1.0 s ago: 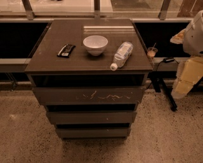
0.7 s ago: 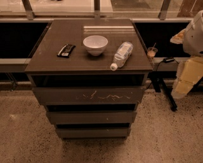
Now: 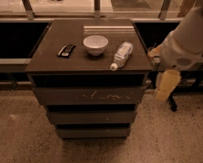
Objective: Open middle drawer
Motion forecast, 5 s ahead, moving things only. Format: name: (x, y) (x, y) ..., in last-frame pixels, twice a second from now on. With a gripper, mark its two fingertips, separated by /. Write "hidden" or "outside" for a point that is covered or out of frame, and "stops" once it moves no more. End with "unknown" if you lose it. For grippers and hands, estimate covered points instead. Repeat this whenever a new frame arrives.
robot gripper: (148, 54)/(158, 103) (132, 81)/(139, 126) (127, 92)/(134, 136) (126, 97)/(135, 140) (125, 107)/(138, 149) (123, 108)/(137, 148) (122, 109)/(134, 148) (123, 110)/(133, 147) (124, 111)/(131, 145) (125, 108)/(130, 140) (125, 106)/(127, 132)

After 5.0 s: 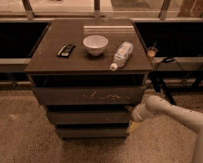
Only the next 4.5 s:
gray middle drawer: (91, 115) (91, 116) (91, 118) (91, 122) (91, 123) (91, 123) (91, 123) (91, 126) (91, 129) (91, 132)
robot gripper: (125, 106)/(127, 132) (123, 110)/(124, 125) (122, 114)/(123, 124) (119, 118)/(122, 133) (118, 116)/(125, 140) (118, 115)/(126, 142) (116, 123)/(120, 142) (116, 129)/(119, 143) (116, 135)/(119, 145) (115, 137)/(119, 150)

